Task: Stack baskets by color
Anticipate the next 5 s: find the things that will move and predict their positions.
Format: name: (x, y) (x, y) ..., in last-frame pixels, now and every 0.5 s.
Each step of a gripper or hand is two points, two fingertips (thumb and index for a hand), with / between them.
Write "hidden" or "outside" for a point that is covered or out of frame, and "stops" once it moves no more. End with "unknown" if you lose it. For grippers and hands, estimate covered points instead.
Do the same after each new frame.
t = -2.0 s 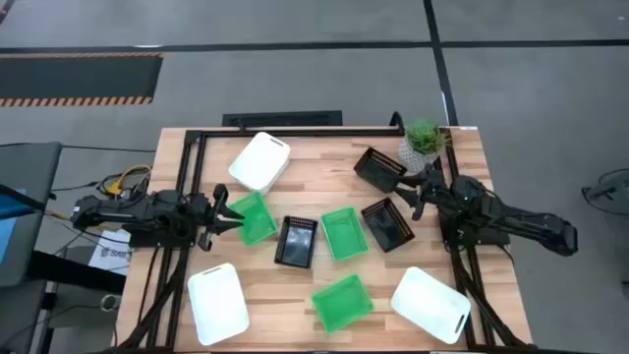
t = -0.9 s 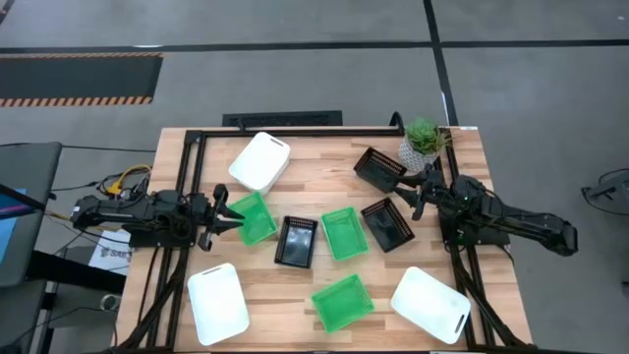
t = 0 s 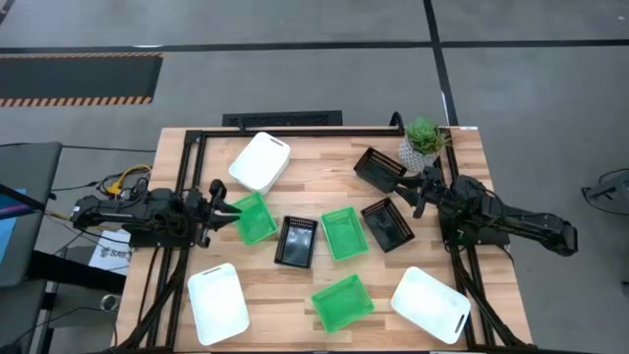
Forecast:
robot's left gripper: (240, 213)/(239, 217) (234, 206)/(233, 210) (228, 186)/(225, 191) (237, 179)/(236, 186) (245, 179)/(246, 186) (247, 179)/(248, 187) (247, 179)/(248, 187) (246, 178)/(248, 185) (246, 176)/(248, 183) (247, 183)/(248, 194) (247, 184)/(248, 194)
robot's right gripper: (391, 186)/(394, 179) (392, 185)/(394, 177) (404, 169)/(406, 160) (403, 159)/(412, 152) (411, 220)/(418, 213) (433, 250)/(440, 243) (438, 263)/(446, 254) (436, 264)/(444, 254) (432, 265)/(440, 252) (432, 271)/(440, 257) (429, 279)/(436, 265)

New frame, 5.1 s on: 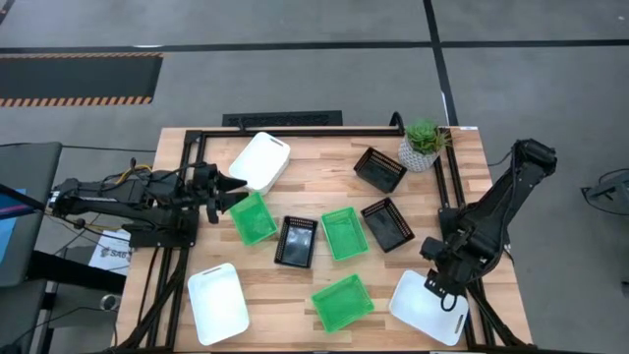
white plastic basket: (429, 307) (429, 307) (429, 306) (422, 293) (367, 214) (306, 137) (272, 141) (261, 149) (275, 158) (283, 158) (286, 155)
white plastic basket: (259, 163) (259, 163) (259, 163) (259, 163) (259, 163) (259, 163) (259, 163) (259, 163) (275, 163) (282, 161) (286, 159)
human hand: outside outside outside outside outside outside (293, 351)/(283, 339) (278, 350)/(265, 337) (283, 350)/(270, 338) (287, 345)/(273, 330) (291, 340)/(275, 321)
robot's left gripper: (247, 183)/(248, 194) (247, 183)/(248, 193) (247, 183)/(248, 193) (247, 183)/(248, 193) (248, 186)/(248, 195) (248, 190)/(248, 199) (248, 205)/(245, 214) (215, 149)/(215, 161) (213, 147)/(214, 159) (210, 141)/(213, 152) (210, 140)/(213, 152)
robot's right gripper: (430, 279)/(437, 265) (427, 287)/(433, 273) (432, 284)/(437, 272) (431, 279)/(431, 279) (372, 174)/(372, 174) (308, 92)/(308, 92) (270, 120)/(270, 120) (257, 130)/(257, 130) (265, 139)/(265, 139) (270, 139)/(270, 138) (275, 139)/(269, 132)

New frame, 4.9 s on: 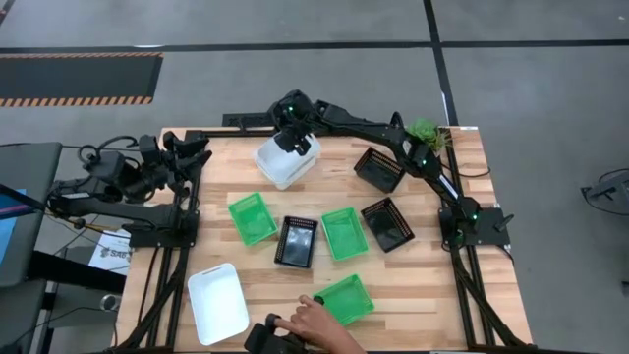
human hand: (290, 339)/(274, 322) (295, 341)/(279, 321) (316, 352)/(304, 341) (311, 352)/(299, 346) (312, 352)/(301, 344) (314, 352)/(303, 344) (315, 352)/(304, 345) (317, 352)/(308, 346) (316, 352)/(305, 343) (325, 352)/(310, 350) outside
robot's left gripper: (210, 140)/(213, 152) (210, 141)/(213, 152) (212, 142)/(215, 154) (212, 142)/(215, 154) (212, 142)/(215, 154) (212, 143)/(215, 154) (212, 143)/(215, 154) (212, 143)/(215, 154) (212, 143)/(215, 154) (214, 146)/(218, 157) (221, 162)/(225, 172)
robot's right gripper: (274, 138)/(270, 133) (275, 129)/(269, 116) (298, 156)/(291, 143) (299, 172)/(291, 161) (298, 168)/(292, 160) (296, 163)/(296, 163) (297, 161)/(297, 161) (300, 160)/(300, 160) (300, 162)/(298, 159) (301, 163)/(296, 153) (299, 196)/(293, 185)

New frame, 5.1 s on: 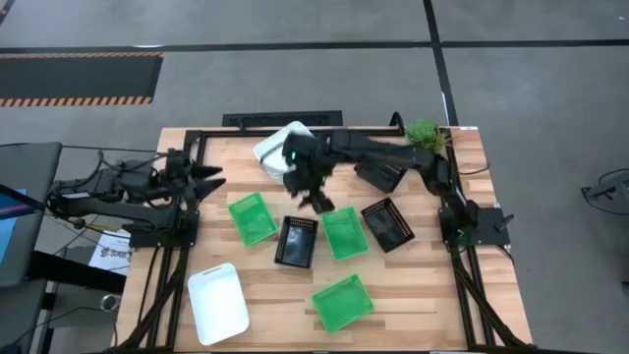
white plastic basket: (218, 304) (218, 304) (218, 304) (218, 304) (218, 304) (218, 304) (230, 289) (240, 283) stops
robot's left gripper: (223, 171)/(226, 180) (218, 210)/(222, 217) (219, 237)/(225, 246) (218, 255)/(224, 266) (212, 264)/(218, 277) (226, 255)/(232, 268) (249, 244)/(254, 258) (269, 241)/(271, 256) (257, 234)/(259, 251) (230, 200)/(235, 217) (216, 180)/(223, 194)
robot's right gripper: (299, 210)/(293, 199) (290, 272)/(284, 262) (288, 289)/(283, 278) (290, 292)/(284, 281) (287, 290)/(282, 279) (286, 290)/(280, 280) (290, 291)/(285, 280) (300, 303)/(296, 292) (303, 312)/(299, 301) (283, 306)/(276, 296) (258, 299)/(250, 288)

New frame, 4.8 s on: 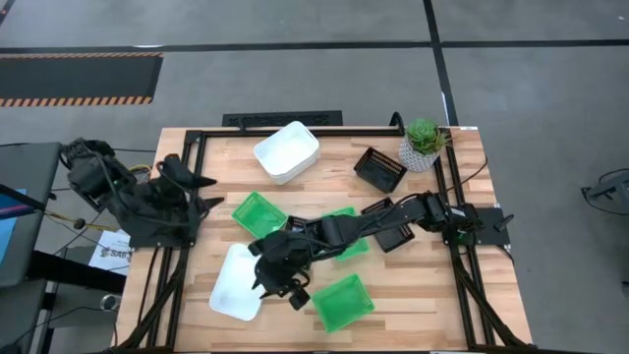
white plastic basket: (242, 282) (242, 282) (241, 282) (241, 282) (246, 270) (252, 238) (260, 198) (276, 140) (279, 133) (282, 131) (285, 134)
robot's left gripper: (217, 183)/(224, 198) (217, 178)/(224, 192) (210, 169)/(217, 182) (210, 169)/(217, 182) (210, 172)/(217, 185) (208, 168)/(215, 182) (200, 153)/(207, 166) (200, 151)/(207, 165) (207, 158)/(216, 172) (209, 162)/(218, 175) (214, 165)/(224, 178)
robot's right gripper: (261, 299)/(253, 288) (260, 303)/(248, 290) (263, 296)/(252, 285) (269, 293)/(260, 284) (267, 283)/(266, 282) (258, 283)/(258, 282) (276, 219)/(276, 219) (285, 166)/(285, 166) (285, 157)/(285, 156) (295, 147)/(295, 147) (299, 157)/(299, 156)

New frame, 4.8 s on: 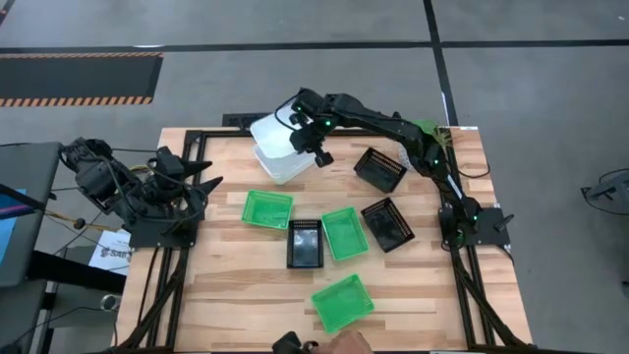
white plastic basket: (285, 132) (284, 137) (283, 141) (285, 141) (285, 141) (284, 137) (284, 136) (285, 143) stops
robot's right gripper: (298, 153)/(298, 153) (299, 158)/(298, 157) (297, 161)/(297, 161) (300, 160)/(299, 160) (300, 160)/(299, 159) (299, 158)/(299, 157) (298, 157)/(298, 156) (297, 159)/(297, 159) (298, 163)/(298, 162) (304, 163)/(298, 153) (313, 149)/(309, 137)

